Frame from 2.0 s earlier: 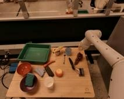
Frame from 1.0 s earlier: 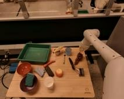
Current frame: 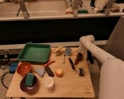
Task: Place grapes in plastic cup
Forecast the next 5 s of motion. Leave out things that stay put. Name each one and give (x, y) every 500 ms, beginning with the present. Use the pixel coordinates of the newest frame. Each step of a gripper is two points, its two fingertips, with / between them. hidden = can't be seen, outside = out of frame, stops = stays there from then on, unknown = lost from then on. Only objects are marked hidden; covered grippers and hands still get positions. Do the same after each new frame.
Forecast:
dark red grape bunch: (79, 58) (79, 58) (79, 58) (79, 57) (79, 57) (79, 56) (79, 56) (78, 55) (78, 54) (77, 53) (76, 52)
robot's right gripper: (84, 59)/(75, 53) (83, 60)/(74, 54) (83, 60)/(74, 54) (82, 60)/(76, 56) (82, 60)/(76, 56) (80, 58)/(78, 57) (80, 55)/(80, 55) (81, 52)/(80, 52) (80, 50)/(80, 50) (79, 49)/(79, 49) (78, 49)/(77, 48)

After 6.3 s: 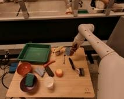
dark red grape bunch: (74, 49) (74, 48) (74, 48) (73, 46) (72, 45) (71, 45) (70, 45) (70, 45) (70, 45) (70, 46) (70, 47)
robot's right gripper: (75, 48)/(73, 47) (76, 49)/(71, 46) (75, 47)/(73, 46) (73, 44)/(72, 44) (72, 43)/(71, 42) (71, 41)/(70, 41) (70, 41)/(70, 41) (70, 42)/(69, 41) (70, 42)/(69, 42) (70, 43)/(69, 43) (69, 44)/(69, 44)

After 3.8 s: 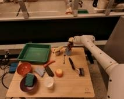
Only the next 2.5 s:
dark red grape bunch: (70, 45) (70, 46) (70, 46) (70, 47) (70, 47) (69, 48)
robot's right gripper: (70, 42)/(69, 42) (70, 43)/(69, 42) (69, 43)/(69, 43) (69, 44)/(68, 44) (72, 46)/(65, 44) (72, 47)/(64, 44)

